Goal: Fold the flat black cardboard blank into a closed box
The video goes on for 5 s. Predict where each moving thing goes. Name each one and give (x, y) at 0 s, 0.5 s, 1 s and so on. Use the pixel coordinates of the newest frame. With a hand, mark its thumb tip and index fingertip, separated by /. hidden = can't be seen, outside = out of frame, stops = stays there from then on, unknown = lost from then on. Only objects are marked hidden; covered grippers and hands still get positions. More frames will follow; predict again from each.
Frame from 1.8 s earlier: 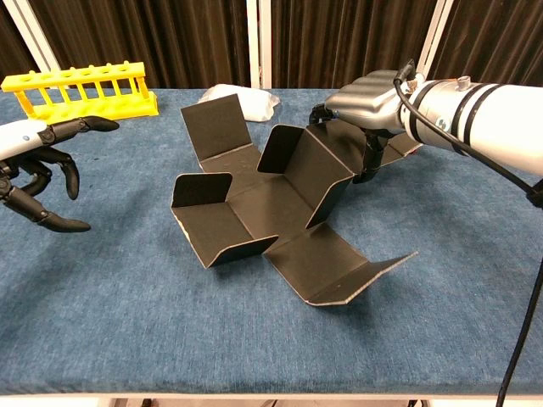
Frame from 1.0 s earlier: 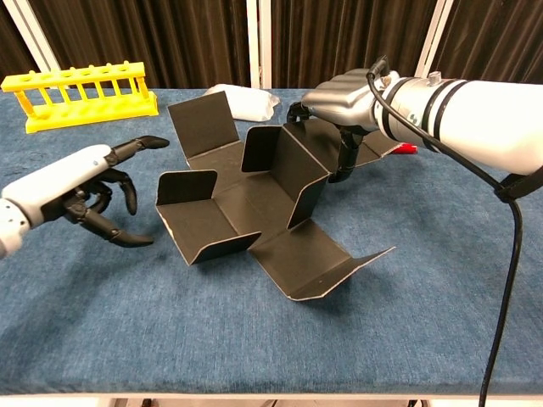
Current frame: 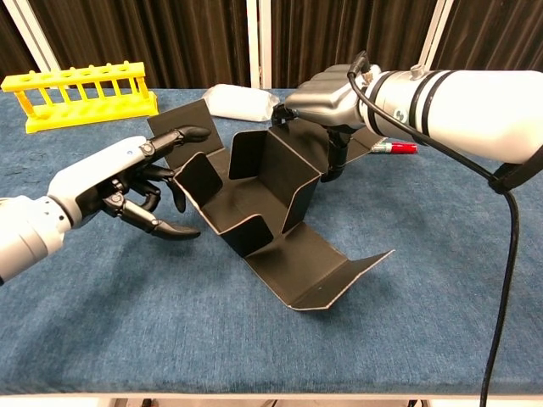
black cardboard box: (267, 198) (268, 202) (270, 209) (268, 208) (250, 195) (241, 190) (249, 200) (245, 200) (239, 196) (220, 180) (177, 142)
left robot hand: (199, 233)/(210, 132) (206, 221)/(213, 137) (215, 224)/(227, 149) (218, 227)/(229, 158) (207, 227)/(217, 161) (203, 228)/(210, 165) (204, 228)/(210, 166) (209, 225)/(214, 169) (211, 220)/(216, 170) (193, 202)/(199, 157) (148, 153)/(162, 123)
right robot hand: (322, 179)/(276, 125) (325, 179)/(267, 128) (321, 178)/(251, 133) (307, 176)/(227, 137) (280, 171)/(197, 134) (267, 169)/(186, 130) (276, 177)/(178, 113) (275, 174)/(179, 107) (274, 172)/(183, 99) (274, 165)/(199, 76) (335, 101)/(324, 22)

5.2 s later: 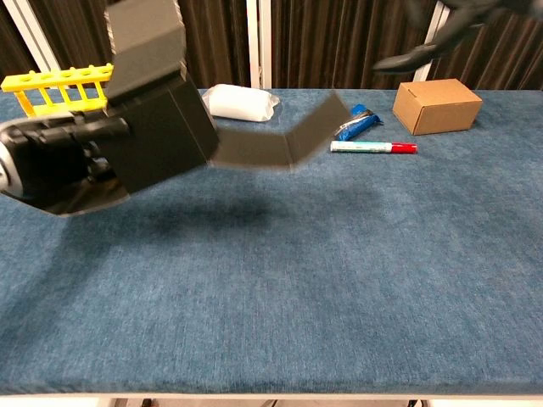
black cardboard box: (157, 123) (95, 64) (109, 58) (125, 80) (142, 106) (160, 138) (172, 170) (181, 194) (185, 198) stops
left robot hand: (127, 125)/(146, 103) (69, 28)/(98, 38) (73, 14)/(103, 30) (92, 55)/(117, 60) (113, 101)/(132, 90) (137, 158)/(150, 120) (156, 201)/(165, 148) (164, 230)/(174, 172) (165, 242)/(176, 177) (164, 247)/(174, 175) (165, 249)/(176, 176)
right robot hand: (373, 67)/(403, 2) (360, 70)/(390, 0) (253, 17)/(263, 0) (234, 22)/(233, 0) (230, 59)/(209, 0) (238, 128)/(186, 14) (231, 164)/(139, 47) (239, 204)/(179, 151) (242, 222)/(192, 185) (246, 228)/(196, 192) (237, 229)/(182, 196)

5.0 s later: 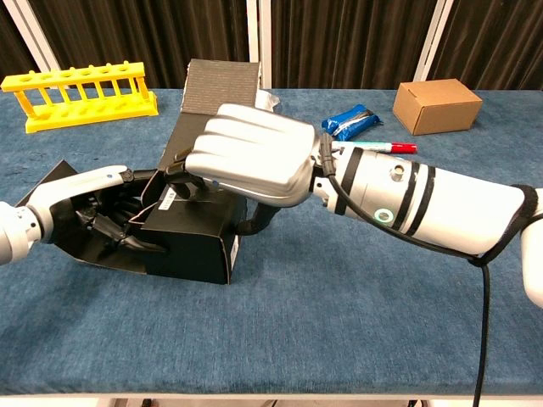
black cardboard box: (187, 199) (185, 200) (184, 201) (183, 200) (185, 197) (186, 194) (187, 188) (177, 170) (156, 129) (153, 106) (161, 104)
left robot hand: (165, 249)/(176, 176) (165, 254)/(176, 176) (164, 257)/(176, 176) (163, 253)/(174, 175) (164, 248)/(173, 173) (165, 245)/(172, 169) (164, 240)/(169, 165) (157, 224)/(158, 153) (144, 181)/(132, 118) (148, 155)/(128, 95) (158, 153)/(137, 92)
right robot hand: (237, 229)/(182, 196) (234, 232)/(176, 202) (235, 240)/(180, 211) (242, 243)/(190, 211) (260, 246)/(208, 211) (256, 241)/(209, 212) (263, 235)/(205, 190) (268, 217)/(192, 138) (280, 187)/(246, 94) (241, 163)/(247, 82) (198, 153)/(213, 79)

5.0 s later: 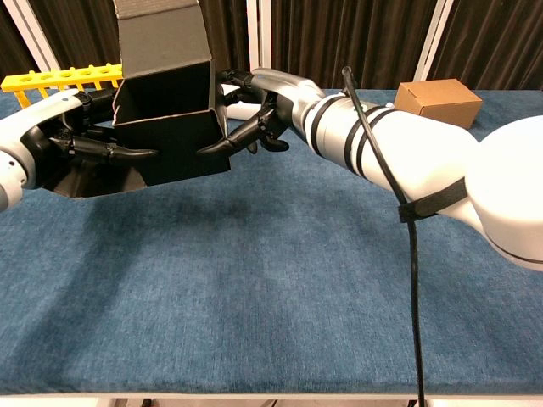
black cardboard box: (161, 104) (163, 104) (202, 85) (212, 24) (203, 55) (202, 85) (201, 106) (202, 129) (210, 161) (218, 173) (222, 177)
left robot hand: (158, 153)/(137, 92) (152, 154)/(127, 90) (113, 139)/(95, 59) (94, 160)/(102, 117) (114, 154)/(120, 99) (128, 109)/(131, 36) (142, 126)/(157, 53) (149, 170)/(163, 108) (157, 216)/(177, 164) (164, 238)/(189, 186) (163, 245)/(190, 193)
right robot hand: (198, 153)/(213, 79) (193, 152)/(212, 82) (230, 125)/(255, 64) (243, 50)/(273, 4) (236, 88)/(268, 47) (226, 122)/(254, 71) (222, 147)/(245, 90) (225, 168)/(241, 113) (232, 192)/(239, 138) (242, 208)/(247, 151) (254, 215)/(253, 153)

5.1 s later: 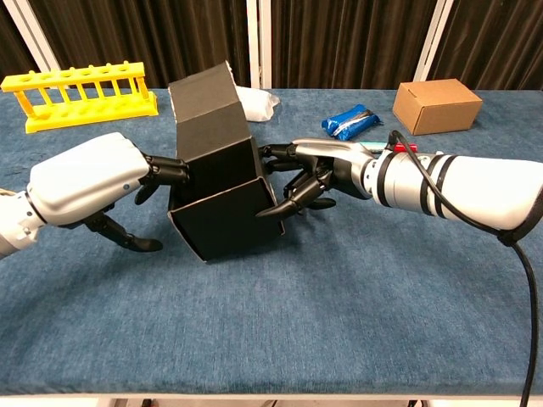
black cardboard box: (223, 178) (217, 174) (214, 168) (208, 158) (202, 156) (206, 163) (206, 163) (208, 161) (206, 147) (194, 120) (223, 123)
left robot hand: (162, 246)/(190, 194) (166, 235)/(187, 196) (157, 237)/(183, 189) (131, 213)/(164, 150) (105, 186)/(130, 108) (107, 194)/(122, 102) (134, 218)/(144, 132) (168, 215)/(173, 149) (178, 203)/(175, 144) (170, 176)/(161, 118) (186, 187)/(185, 107)
right robot hand: (256, 215)/(255, 153) (251, 216)/(247, 152) (250, 209)/(245, 147) (240, 198)/(238, 137) (239, 213)/(237, 142) (285, 216)/(270, 132) (348, 152)/(325, 59) (381, 116)/(359, 19) (382, 129)/(369, 47) (371, 130)/(372, 66) (270, 55)/(271, 13)

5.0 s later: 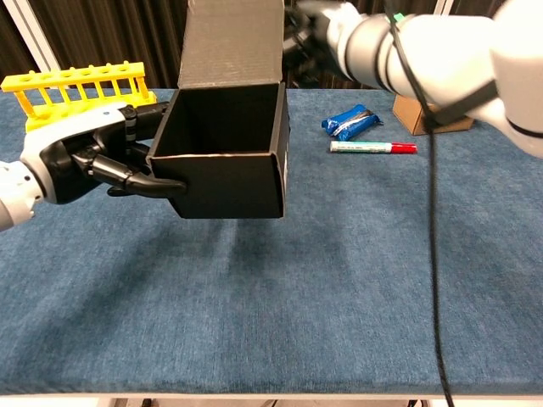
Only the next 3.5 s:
black cardboard box: (223, 123) (199, 164) (180, 186) (160, 193) (163, 196) (166, 197) (174, 191) (176, 187)
left robot hand: (186, 187)/(185, 107) (176, 199)/(161, 133) (162, 219)/(153, 145) (130, 225)/(142, 141) (90, 202)/(102, 129) (56, 167)/(52, 97) (52, 157)/(46, 84) (45, 164)/(39, 81)
right robot hand: (270, 55)/(271, 13) (171, 103)/(182, 36) (185, 138)/(192, 71) (176, 144)/(182, 75) (167, 167)/(164, 93) (176, 193)/(151, 124) (191, 202)/(160, 151) (196, 183)/(160, 125)

